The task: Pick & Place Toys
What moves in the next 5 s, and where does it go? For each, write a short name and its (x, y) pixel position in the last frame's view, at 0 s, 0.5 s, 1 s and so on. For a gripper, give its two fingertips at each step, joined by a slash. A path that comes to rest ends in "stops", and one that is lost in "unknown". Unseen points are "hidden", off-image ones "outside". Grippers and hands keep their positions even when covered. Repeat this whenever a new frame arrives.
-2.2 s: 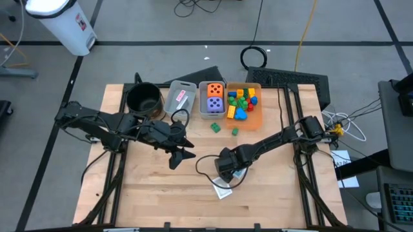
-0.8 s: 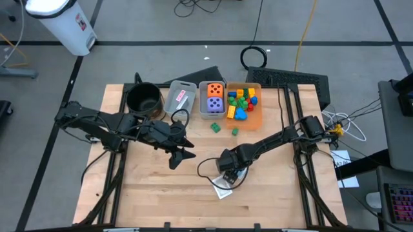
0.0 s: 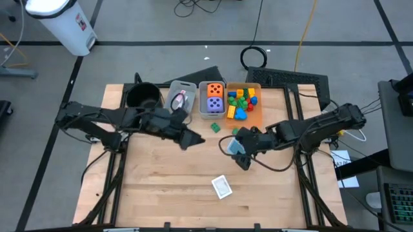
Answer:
blue card deck: (237, 149) (234, 150) (233, 150) (232, 149) (231, 144) (230, 143) (229, 146) (228, 147) (218, 124) (199, 103) (178, 84)
robot's left gripper: (200, 138)/(204, 142) (222, 144)/(227, 145) (225, 145)/(229, 146) (225, 141)/(229, 142) (225, 141)/(229, 142) (226, 140)/(227, 140) (226, 140)/(227, 141) (226, 140)/(227, 141) (220, 121)/(221, 122) (192, 95)/(194, 96) (175, 77)/(177, 77)
robot's right gripper: (232, 158)/(238, 147) (230, 156)/(234, 144) (231, 156)/(235, 144) (228, 156)/(233, 144) (226, 152)/(230, 140) (227, 152)/(230, 139) (227, 156)/(230, 141) (228, 150)/(232, 135) (241, 126)/(246, 113) (238, 129)/(244, 116) (227, 129)/(233, 120)

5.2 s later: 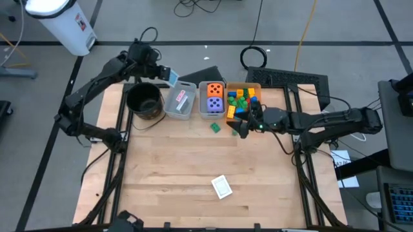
blue card deck: (169, 77) (176, 80) (181, 85) (186, 89) (187, 90) (188, 91) (186, 92) (182, 92) hidden hidden hidden
robot's left gripper: (167, 73)/(170, 73) (173, 73)/(175, 74) (175, 79)/(178, 80) (179, 86)/(182, 88) (180, 89)/(182, 90) (182, 88)/(184, 89) (182, 89)/(185, 90) (179, 85)/(187, 88) (183, 72)/(188, 75) (201, 103)/(202, 109) (209, 119)/(208, 126)
robot's right gripper: (227, 123)/(233, 115) (228, 113)/(235, 108) (227, 116)/(234, 109) (228, 116)/(234, 109) (228, 116)/(234, 109) (228, 116)/(234, 109) (228, 116)/(234, 109) (228, 116)/(234, 109) (228, 116)/(234, 109) (228, 116)/(234, 111) (225, 128)/(227, 124)

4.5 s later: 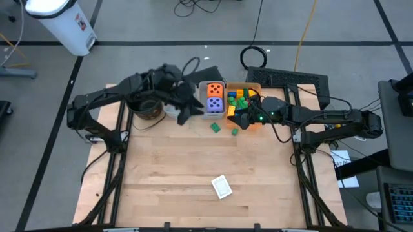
robot's left gripper: (202, 105)/(203, 111) (210, 119)/(209, 125) (215, 117)/(212, 121) (215, 130)/(212, 134) (204, 155)/(200, 160) (180, 151)/(177, 158) (176, 151)/(173, 158) (177, 149)/(174, 156) stops
robot's right gripper: (227, 117)/(234, 112) (226, 128)/(227, 124) (229, 141)/(227, 134) (236, 154)/(228, 145) (215, 163)/(220, 149) (226, 134)/(240, 133) (230, 131)/(242, 131) (232, 131)/(245, 133) (234, 130)/(242, 131) (236, 131)/(239, 132) (229, 136)/(232, 136)

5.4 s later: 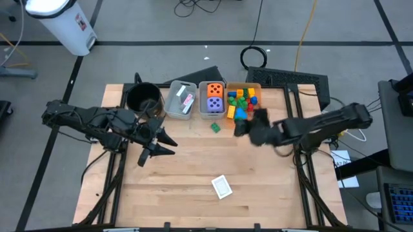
robot's left gripper: (178, 146)/(175, 153) (182, 135)/(180, 142) (188, 119)/(187, 125) (196, 121)/(197, 126) (199, 121)/(200, 127) (199, 121)/(200, 126) (199, 121)/(200, 127) (198, 125)/(198, 131) (196, 129)/(197, 134) (207, 116)/(210, 120) (218, 118)/(222, 123)
robot's right gripper: (235, 121)/(238, 121) (247, 97)/(250, 96) (250, 106)/(253, 105) (251, 116)/(254, 115) (248, 115)/(251, 114) (247, 117)/(250, 116) (244, 110)/(250, 108) (239, 102)/(242, 101) (232, 123)/(234, 119) (231, 127)/(232, 124) (232, 132)/(232, 128)

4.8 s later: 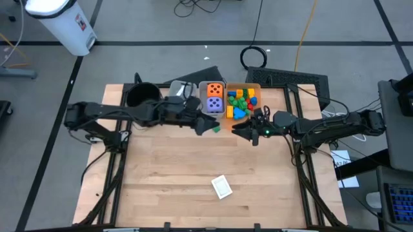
robot's left gripper: (216, 120)/(219, 124) (218, 115)/(222, 121) (210, 113)/(211, 127) (218, 118)/(214, 131) (219, 119)/(214, 131) (216, 123)/(211, 133) (218, 124)/(212, 135) (217, 124)/(212, 134) (214, 129)/(208, 139) (210, 131)/(206, 141) (208, 127)/(206, 138)
robot's right gripper: (232, 131)/(232, 127) (234, 128)/(234, 124) (238, 111)/(239, 109) (238, 110)/(240, 108) (249, 95)/(252, 95) stops

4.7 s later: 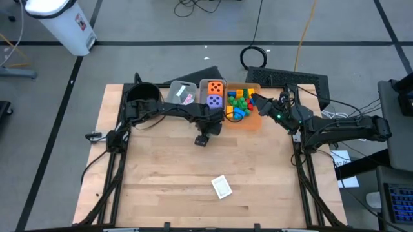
wide green brick: hidden (210, 132) (210, 131) (208, 124) (202, 102) (209, 118) (210, 122) (210, 122) hidden hidden hidden
robot's left gripper: (210, 130)/(206, 141) (208, 127)/(205, 138) (205, 132)/(205, 137) (209, 127)/(209, 132) (202, 98)/(204, 105) (211, 117)/(211, 124) (211, 120)/(211, 127) (211, 120)/(211, 127) (213, 116)/(213, 128) (202, 103)/(204, 117) (157, 65)/(162, 77)
robot's right gripper: (251, 94)/(254, 94) (251, 94)/(253, 94) (251, 95)/(253, 95) (248, 98)/(249, 98) (236, 111)/(235, 112) (218, 117)/(218, 118) (212, 123)/(212, 125) (208, 122)/(208, 123) (208, 121)/(208, 122) (213, 114)/(213, 114) (235, 111)/(236, 111)

